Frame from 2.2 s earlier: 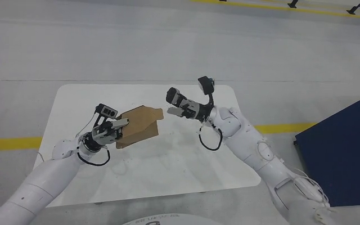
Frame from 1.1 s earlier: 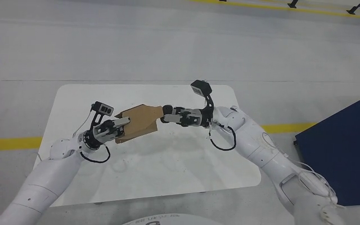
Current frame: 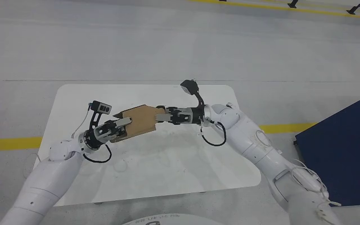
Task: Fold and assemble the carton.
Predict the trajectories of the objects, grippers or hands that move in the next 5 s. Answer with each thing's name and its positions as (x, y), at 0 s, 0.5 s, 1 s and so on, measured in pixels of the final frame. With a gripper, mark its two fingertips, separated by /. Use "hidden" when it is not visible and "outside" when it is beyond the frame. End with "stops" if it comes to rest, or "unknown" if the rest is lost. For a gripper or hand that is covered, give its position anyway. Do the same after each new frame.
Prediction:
brown cardboard carton: (136, 122) (135, 122) (136, 123) (136, 123) (138, 124) (138, 125) (139, 134) (144, 140) (149, 143) stops
left gripper: (132, 120)/(129, 126) (131, 120)/(129, 126) (131, 120)/(129, 126) (132, 121)/(129, 127) (134, 122)/(131, 127) (134, 123)/(132, 128) (144, 133)/(141, 134) (161, 139)/(151, 136) (135, 142)/(121, 138) (108, 151)/(108, 142) (85, 130)/(89, 133)
right gripper: (156, 117)/(157, 110) (154, 115)/(155, 108) (154, 118)/(156, 109) (152, 121)/(157, 109) (151, 121)/(157, 107) (163, 113)/(168, 101) (180, 111)/(184, 98) (187, 115)/(189, 101) (179, 117)/(184, 103) (172, 114)/(180, 101) (157, 137)/(168, 120)

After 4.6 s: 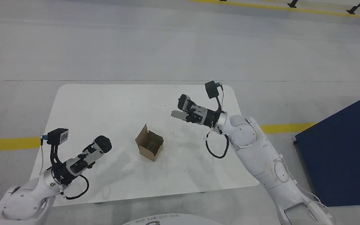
brown cardboard carton: (150, 144) (150, 144) (150, 144) (150, 144) (149, 144) (148, 143) (147, 143) (146, 142) (146, 140) (144, 139) (141, 140)
left gripper: (103, 152)/(107, 142) (80, 124)/(84, 131) stops
right gripper: (171, 114)/(179, 101) (153, 142)/(165, 125) (153, 145)/(158, 133) (149, 147)/(152, 137) (148, 148)/(149, 139) (147, 148)/(148, 139) (147, 148)/(147, 140) (146, 148)/(146, 139) (146, 147)/(146, 139) (144, 146)/(145, 138) (141, 147)/(142, 139)

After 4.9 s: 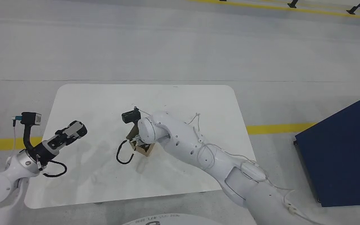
brown cardboard carton: (141, 139) (141, 142) (141, 145) (141, 145) (141, 145) (141, 145) (137, 146) (136, 140) (139, 128) (141, 123) (141, 123)
left gripper: (82, 125)/(85, 131) (82, 125)/(85, 131) (82, 125)/(85, 131) (82, 125)/(85, 131) (82, 125)/(85, 131) (82, 125)/(85, 131) (82, 125)/(85, 131) (82, 125)/(85, 131) (82, 125)/(85, 131) (94, 123)/(89, 127) (114, 119)/(96, 121)
right gripper: (141, 146)/(142, 138) (141, 149)/(142, 141) (140, 151)/(141, 143) (140, 151)/(141, 143) (141, 150)/(142, 142) (140, 150)/(141, 142) (137, 152)/(138, 144) (135, 145)/(137, 138) (143, 132)/(149, 128) (156, 126)/(164, 124) (170, 125)/(175, 123)

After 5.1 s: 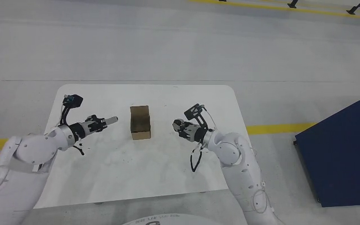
left gripper: (118, 119)/(98, 120) (125, 111)/(105, 109) (125, 111)/(105, 109) (125, 111)/(105, 109) (125, 111)/(105, 109) (125, 111)/(105, 109) (125, 111)/(104, 108) (124, 110)/(101, 103) (130, 110)/(111, 99) (138, 114)/(124, 99) (144, 115)/(134, 100)
right gripper: (173, 125)/(177, 123) (178, 130)/(183, 128) (178, 130)/(183, 128) (178, 130)/(183, 128) (178, 130)/(183, 128) (178, 130)/(183, 128) (175, 127)/(179, 125) (165, 119)/(169, 116) stops

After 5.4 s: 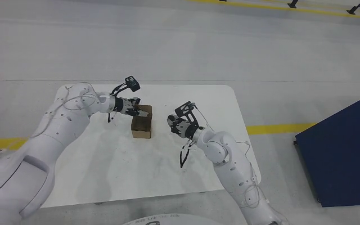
brown cardboard carton: (142, 122) (148, 125) (153, 131) (152, 139) (151, 140) (151, 141) (150, 141) (150, 140) (149, 139) stops
left gripper: (148, 115)/(139, 101) (148, 116)/(143, 110) (148, 122)/(143, 119) (148, 131)/(142, 127) (146, 132)/(142, 127) (145, 132)/(141, 128) (145, 132)/(140, 128) (144, 132)/(139, 127) (143, 131)/(139, 126) (138, 130)/(126, 119) (133, 139)/(121, 121)
right gripper: (168, 120)/(172, 118) (165, 129)/(169, 126) (163, 136)/(167, 134) (161, 137)/(164, 134) (158, 139)/(161, 134) (156, 137)/(158, 132) (153, 138)/(155, 132) (156, 135)/(156, 130) (152, 136)/(152, 131) (149, 137)/(150, 133) (149, 137)/(150, 133)

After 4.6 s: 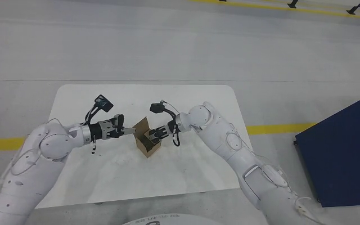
brown cardboard carton: (147, 138) (147, 138) (147, 138) (148, 136) (150, 134) (152, 132) (152, 131) stops
left gripper: (136, 130)/(122, 116) (132, 142)/(120, 123) (139, 143)/(127, 122) (143, 140)/(129, 120) (143, 138)/(129, 119) (144, 136)/(129, 118) (136, 124)/(121, 108) (135, 110)/(119, 102) (142, 109)/(127, 103) (147, 112)/(135, 107) (147, 115)/(141, 110)

